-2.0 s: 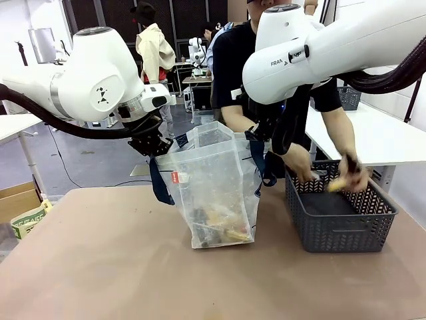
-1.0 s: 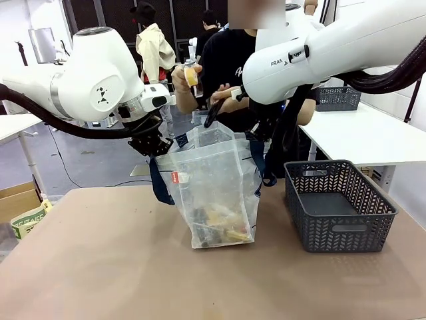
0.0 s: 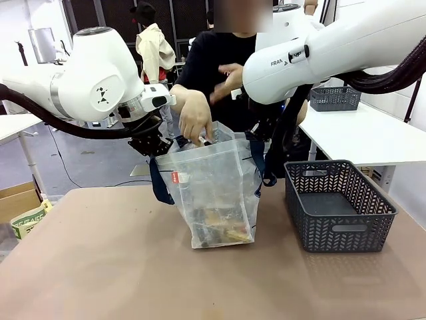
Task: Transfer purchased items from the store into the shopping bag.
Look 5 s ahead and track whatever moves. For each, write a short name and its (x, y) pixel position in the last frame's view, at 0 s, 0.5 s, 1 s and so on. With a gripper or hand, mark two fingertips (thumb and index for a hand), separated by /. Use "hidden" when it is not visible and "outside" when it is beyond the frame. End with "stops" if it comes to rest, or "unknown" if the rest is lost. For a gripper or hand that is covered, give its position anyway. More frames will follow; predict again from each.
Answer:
dark gray perforated plastic basket: (338, 206) (338, 206) (338, 206) (338, 206) (338, 206) (338, 206) (338, 206) (333, 184) (341, 143) (354, 126) (366, 126)
yellow snack in clear wrapper: (203, 147) (207, 203) (209, 216) (209, 216) (209, 216) (209, 216) (209, 216) (209, 216) (210, 218) stops
hand on the left: (210, 139)/(199, 144) (219, 108)/(211, 114) outside outside outside outside outside outside (313, 110)/(319, 128) (323, 111)/(330, 127) (338, 113)/(347, 125)
hand on the right: (220, 69)/(211, 101) (242, 106)/(245, 117) (301, 168)/(308, 175) (306, 173)/(312, 177) (312, 171)/(317, 175) (314, 163)/(311, 171) (317, 162)/(314, 172) (313, 146)/(314, 156) (312, 118)/(313, 128) (319, 108)/(318, 116) (330, 108)/(326, 116)
robot's left gripper: (163, 166)/(162, 166) (163, 166)/(162, 166) (163, 166)/(162, 166) (163, 166)/(162, 166) (163, 166)/(162, 166) (163, 166)/(162, 166) (163, 166)/(162, 166) (163, 166)/(162, 166) (174, 163)/(174, 163) (187, 161)/(186, 161) (188, 161)/(188, 161)
robot's right gripper: (265, 149)/(265, 149) (265, 149)/(265, 149) (265, 149)/(265, 149) (265, 149)/(265, 149) (265, 149)/(265, 149) (265, 149)/(265, 149) (265, 149)/(265, 149) (265, 149)/(265, 149) (257, 149)/(256, 149) (245, 149)/(245, 149) (245, 149)/(245, 149)

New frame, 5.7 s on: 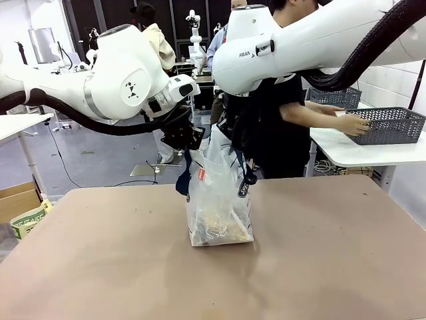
dark gray perforated plastic basket: (335, 99) (335, 99) (335, 99) (335, 99) (335, 99) (335, 99) (335, 99) (335, 99) (341, 103) (352, 109) (356, 111)
hand on the left: (359, 116)/(371, 122) (296, 160)/(292, 168) (287, 175)/(283, 179) (292, 175)/(287, 180) (290, 175)/(286, 180) (289, 175)/(284, 179) (290, 175)/(285, 180) (289, 175)/(285, 180) (288, 175)/(283, 179) (286, 175)/(280, 179) (284, 175)/(279, 180)
hand on the right: (344, 109)/(338, 117) outside outside outside outside outside outside (326, 93)/(327, 99) (332, 96)/(332, 102) (341, 102)/(341, 108) (333, 104)/(331, 111)
robot's left gripper: (198, 158)/(198, 158) (203, 154)/(203, 154) (202, 155)/(202, 155) (200, 156)/(199, 156) (203, 157)/(202, 157) (216, 159)/(215, 159) (216, 153)/(215, 154) (226, 144)/(213, 148) (238, 138)/(214, 147) (241, 152)/(216, 160) (234, 163)/(213, 165)
robot's right gripper: (237, 148)/(237, 148) (232, 148)/(232, 148) (233, 148)/(233, 149) (236, 148)/(235, 148) (234, 149)/(234, 149) (230, 148)/(230, 148) stops

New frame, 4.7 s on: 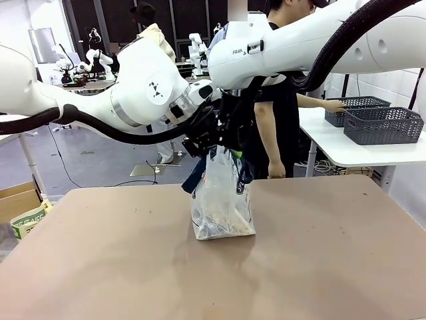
translucent shopping bag with navy handles: (221, 186) (221, 186) (222, 185) (222, 185) (222, 185) (222, 183) (222, 183) (222, 183) (222, 183) (221, 183) (215, 177)
yellow snack in clear wrapper: (215, 215) (215, 215) (215, 215) (215, 215) (215, 215) (215, 215) (215, 215) (215, 215) (215, 215) (215, 215) (209, 208)
hand on the left: (285, 175)/(280, 179) (283, 175)/(278, 180) (281, 177)/(276, 181) (282, 176)/(276, 181) (282, 175)/(277, 180) (276, 174)/(272, 180) (251, 169)/(253, 176) (246, 161)/(250, 169) (247, 161)/(251, 170) (246, 163)/(250, 172) (246, 165)/(249, 174)
hand on the right: (345, 104)/(345, 110) (322, 105)/(318, 113) outside outside outside outside outside (242, 147)/(243, 154) (243, 148)/(245, 154) (243, 150)/(245, 156) (245, 151)/(247, 158)
robot's left gripper: (240, 157)/(215, 163) (230, 164)/(214, 165) (224, 164)/(219, 164) (219, 163)/(218, 163) (219, 163)/(218, 163) (219, 163)/(218, 163) (219, 163)/(219, 163) (219, 163)/(219, 163) (219, 163)/(219, 163) (219, 164)/(218, 164) (208, 153)/(207, 153)
robot's right gripper: (228, 148)/(227, 148) (227, 148)/(227, 148) (227, 148)/(227, 148) (226, 148)/(226, 148) (228, 146)/(222, 145) (245, 140)/(225, 139) (279, 136)/(256, 137) (288, 128)/(276, 135) (287, 121)/(276, 127) stops

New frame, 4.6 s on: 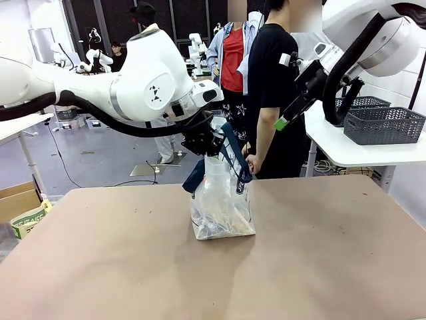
translucent shopping bag with navy handles: (220, 183) (214, 176) (182, 158) (143, 163) (100, 183) (93, 178) (87, 174) (80, 169) (69, 182) (65, 192) (65, 193)
yellow snack in clear wrapper: (215, 215) (208, 206) (176, 187) (136, 192) (90, 213) (84, 208) (77, 202) (71, 197) (64, 210) (61, 221) (61, 223)
hand on the right: (243, 150)/(245, 157) (245, 151)/(247, 158) (243, 152)/(242, 160) (242, 153)/(240, 161) (241, 153)/(239, 161) (241, 153)/(239, 161) stops
robot's left gripper: (217, 164)/(216, 164) (205, 149)/(205, 149) (177, 127)/(176, 127) (123, 131)/(122, 131) (84, 149)/(83, 149) (85, 151)/(84, 151) (88, 149)/(87, 149) (66, 140)/(65, 140) (49, 155)/(48, 155) (41, 168)/(41, 168) (44, 168)/(41, 168)

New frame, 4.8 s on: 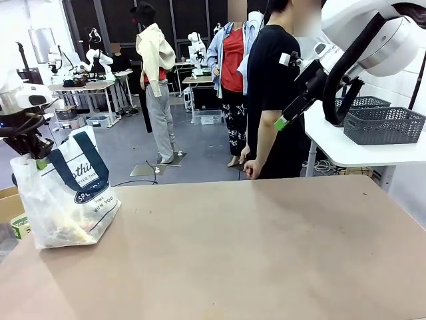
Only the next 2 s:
robot's left gripper: (43, 168)/(42, 167) (48, 170)/(36, 167) (53, 157)/(30, 151) (55, 144)/(28, 137) (76, 135)/(53, 129)

